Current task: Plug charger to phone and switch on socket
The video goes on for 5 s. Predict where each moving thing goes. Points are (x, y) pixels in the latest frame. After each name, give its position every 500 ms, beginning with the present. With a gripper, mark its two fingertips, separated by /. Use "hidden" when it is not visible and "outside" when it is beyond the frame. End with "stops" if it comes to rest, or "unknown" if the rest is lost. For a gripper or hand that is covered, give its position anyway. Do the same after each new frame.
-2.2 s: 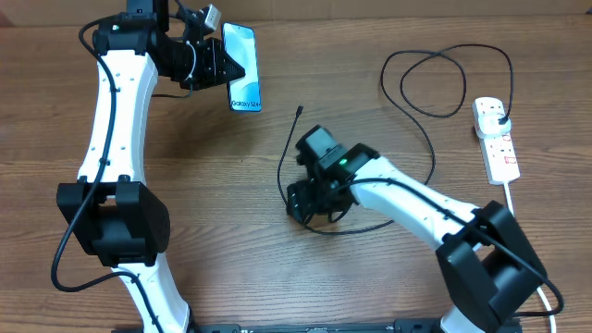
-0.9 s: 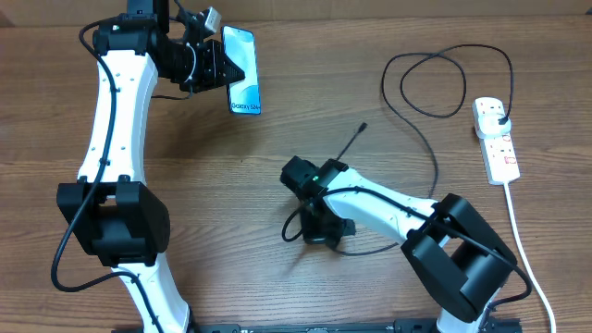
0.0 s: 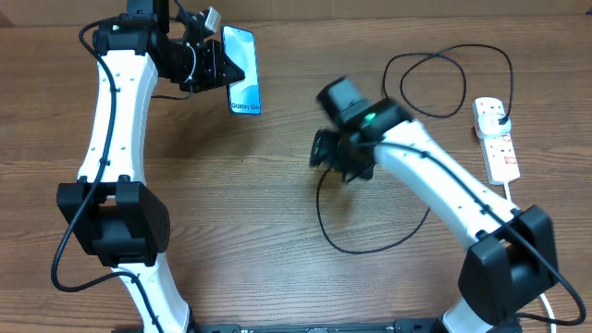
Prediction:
black charger cable: (413, 135) (413, 135) (414, 137) (417, 140) (420, 148) (422, 157) stops
robot's right gripper: (320, 158)/(352, 168) (339, 149)/(360, 161) (337, 160)/(353, 168) (341, 169)/(346, 172) (332, 209)/(332, 209) (332, 235)/(362, 238) (312, 207)/(352, 209) (335, 198)/(359, 201) (340, 202)/(361, 204) (332, 201)/(353, 202) (338, 196)/(343, 197)

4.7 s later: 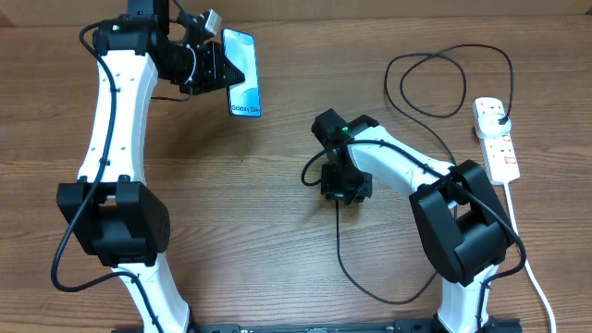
Galaxy smartphone with blue screen: (241, 73) (241, 73) (241, 73) (254, 68) (271, 59) (285, 56) (293, 59) stops
black charger cable: (423, 156) (423, 156) (423, 155) (421, 154) (412, 144) (406, 136) stops
robot's left gripper: (241, 78)/(242, 78) (241, 78)/(242, 78) (241, 78)/(242, 78) (255, 73)/(255, 73) (268, 52)/(268, 52) (292, 65)/(292, 65) stops
robot's right gripper: (337, 199)/(348, 200) (338, 196)/(341, 196) (339, 193)/(341, 193) (330, 190)/(330, 190) (299, 154)/(299, 154) (287, 156)/(287, 156) (292, 137)/(292, 137) stops

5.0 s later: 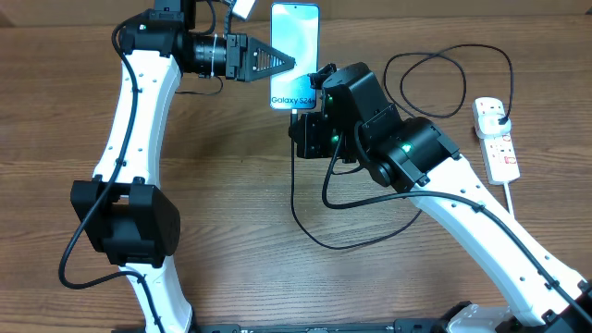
Galaxy smartphone with blue screen: (294, 56) (294, 56) (294, 56) (295, 56) (295, 58) (296, 62) (287, 82) (284, 130) (288, 155) (287, 160) (286, 162)
black charger cable: (405, 132) (405, 132) (405, 132) (405, 131) (405, 131) (405, 133) (402, 137) (404, 150) (406, 156) stops
robot's left gripper: (292, 61)/(292, 61) (292, 61)/(292, 61) (292, 61)/(292, 61) (292, 61)/(292, 61) (292, 63)/(292, 63) (294, 66)/(294, 66) (287, 80)/(288, 80) (283, 137)/(284, 137) (286, 161)/(288, 160) (273, 168)/(294, 159) (244, 135)/(280, 129)
robot's right gripper: (296, 134)/(296, 134) (293, 135)/(293, 135) (294, 134)/(294, 134) (294, 134)/(294, 134) (294, 134)/(294, 134) (297, 132)/(297, 132) (296, 140)/(328, 142) (324, 145)/(369, 155) (324, 146)/(369, 157) (324, 146)/(369, 157) (381, 148)/(428, 166)

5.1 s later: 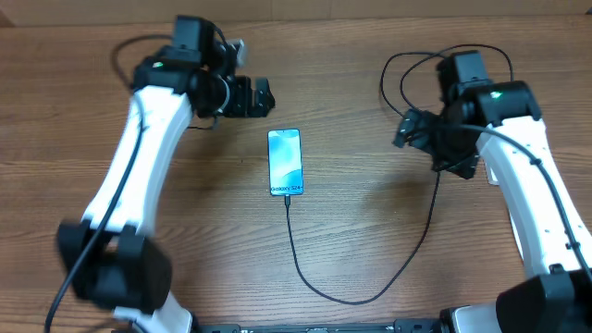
robot's left gripper: (234, 111)/(274, 108) (185, 77)/(238, 77) stops
robot's right gripper: (399, 145)/(445, 167) (482, 108)/(520, 141) (535, 125)/(572, 156) (516, 134)/(550, 162) (511, 135)/(544, 164) stops

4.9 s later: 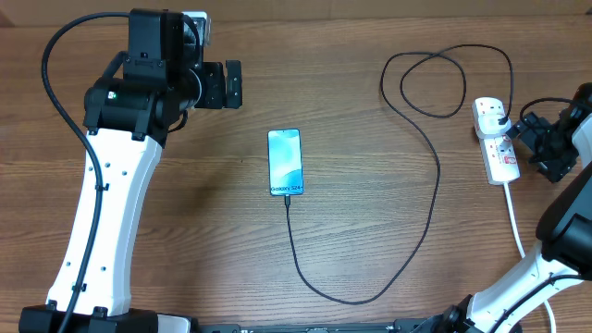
robot's right gripper: (510, 136)/(540, 167) (509, 136)/(539, 166) (506, 137)/(537, 168) (526, 138)/(560, 174) (467, 153)/(515, 182) (438, 185)/(486, 206) (433, 179)/(481, 200) (434, 188)/(482, 195) (420, 193)/(469, 183) (412, 189)/(460, 176) (413, 190)/(459, 182)

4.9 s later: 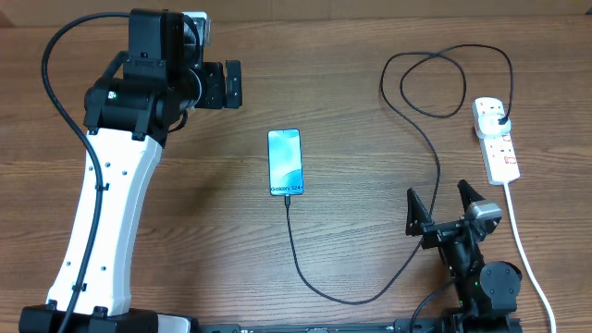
robot's left gripper: (186, 78)/(238, 79) (186, 78)/(238, 79) (186, 78)/(238, 79) (186, 78)/(238, 79) (186, 92)/(237, 93) (162, 175)/(212, 173) (164, 189)/(215, 195) (167, 193)/(217, 200) (164, 190)/(215, 195) (161, 195)/(210, 195) (159, 195)/(209, 196)

